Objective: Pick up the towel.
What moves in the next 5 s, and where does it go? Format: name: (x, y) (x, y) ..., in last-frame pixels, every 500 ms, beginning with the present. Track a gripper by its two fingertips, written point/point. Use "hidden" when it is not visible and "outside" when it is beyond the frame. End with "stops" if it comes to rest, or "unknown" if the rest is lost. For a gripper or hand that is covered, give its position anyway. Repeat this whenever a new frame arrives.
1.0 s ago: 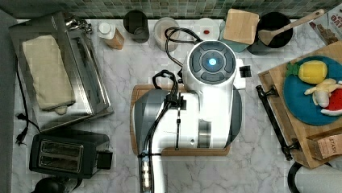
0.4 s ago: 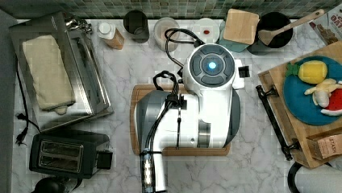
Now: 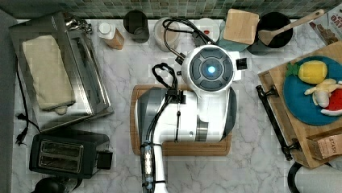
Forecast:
folded pale yellow towel: (49, 74) (49, 74) (49, 74) (49, 74) (49, 74) (49, 74) (48, 74) (46, 73) (42, 72) (47, 68) (74, 49)
gripper: (195, 73)/(191, 69) (178, 65)/(173, 62) (146, 64)/(130, 58) (116, 67)/(86, 66) (93, 68)/(64, 71) (83, 65)/(54, 70) (75, 77)/(47, 83) (61, 76)/(34, 84) (49, 80)/(39, 83) (49, 80)/(41, 82) (66, 67)/(59, 69)

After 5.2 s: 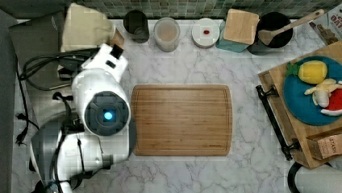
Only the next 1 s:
folded pale yellow towel: (84, 42) (153, 50) (201, 69)
gripper: (85, 63)/(79, 64) (157, 60)/(151, 58) (198, 79)/(193, 76)

